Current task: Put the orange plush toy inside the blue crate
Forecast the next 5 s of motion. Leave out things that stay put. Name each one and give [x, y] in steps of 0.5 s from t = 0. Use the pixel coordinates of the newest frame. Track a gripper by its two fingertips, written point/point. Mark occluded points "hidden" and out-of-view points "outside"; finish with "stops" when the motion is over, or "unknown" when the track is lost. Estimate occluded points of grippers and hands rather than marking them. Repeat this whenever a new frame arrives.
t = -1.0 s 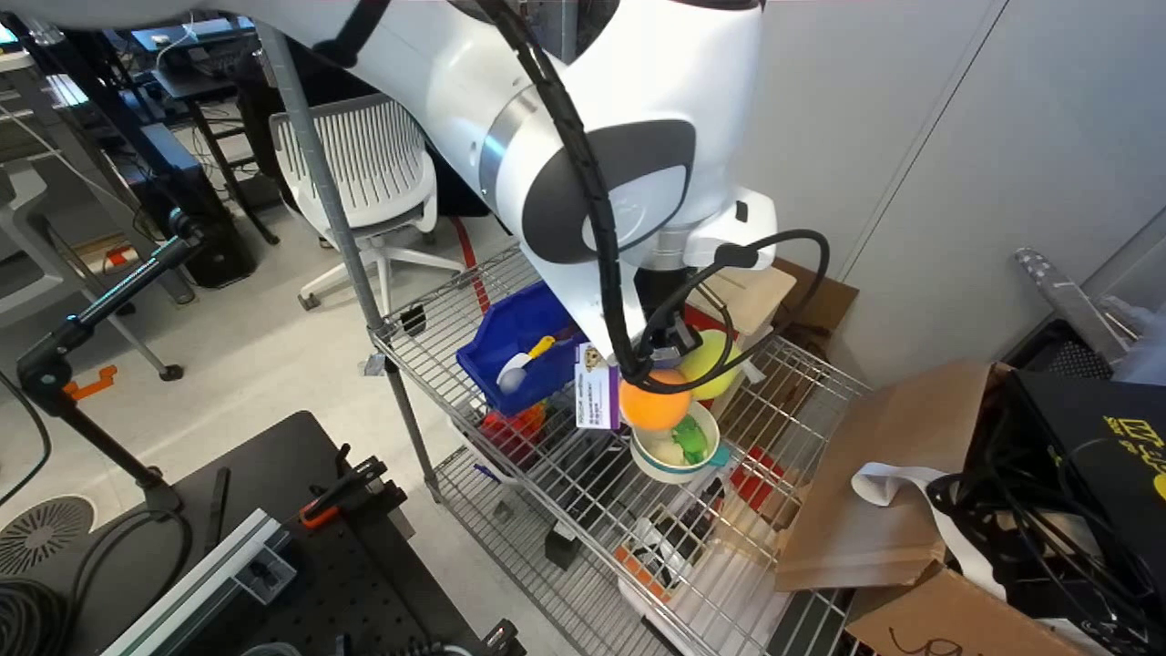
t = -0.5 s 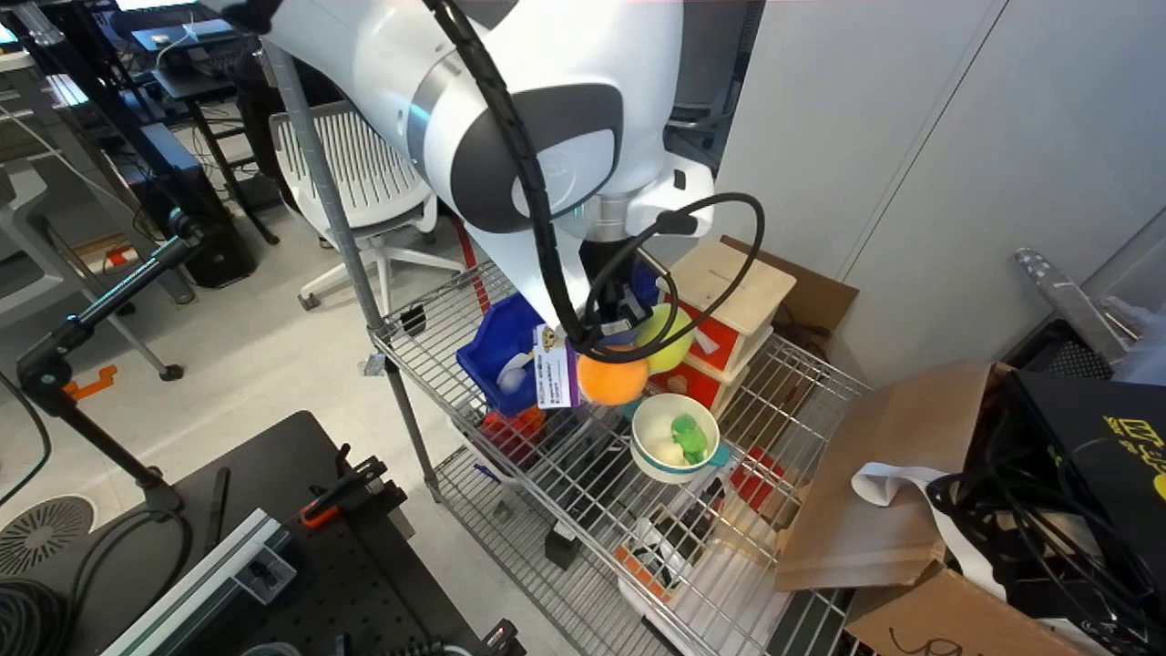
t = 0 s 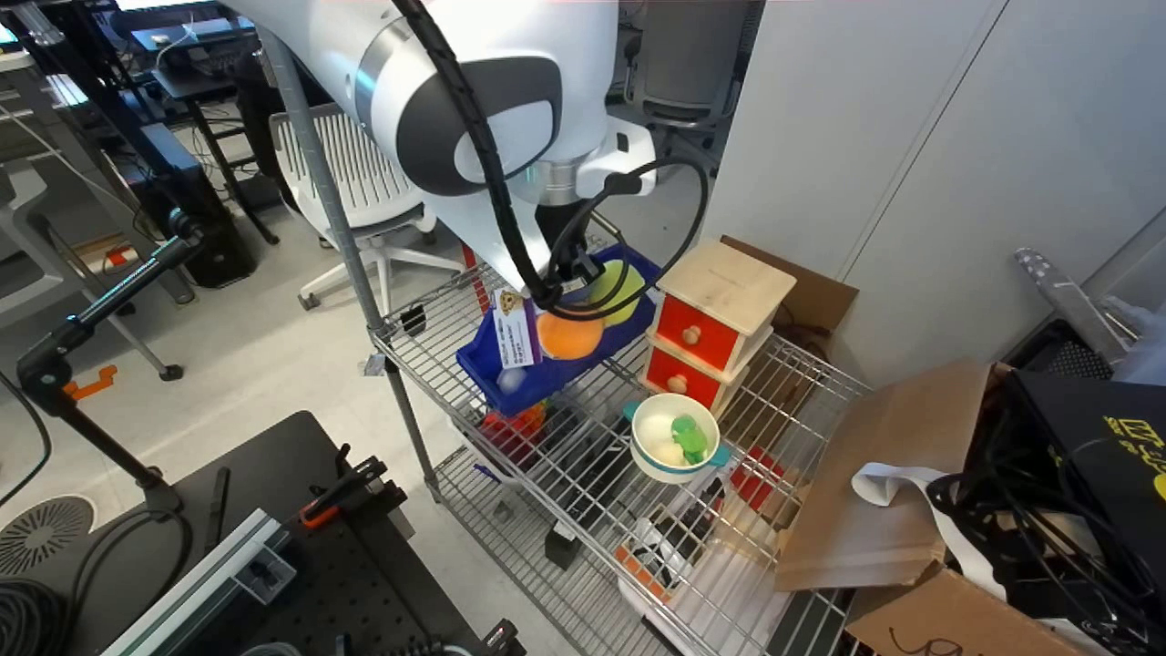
orange and green plush toy with tag: [583, 315] [555, 303] [547, 319] [547, 326] [539, 337] [531, 347] stops
gripper: [556, 295]/[547, 288] [528, 284]/[519, 277] [525, 307]/[512, 296] [530, 309]/[516, 297] [548, 312]/[508, 278] [560, 311]/[511, 271] [575, 344]/[526, 299] [557, 392]/[504, 344] [546, 412]/[490, 362] stops

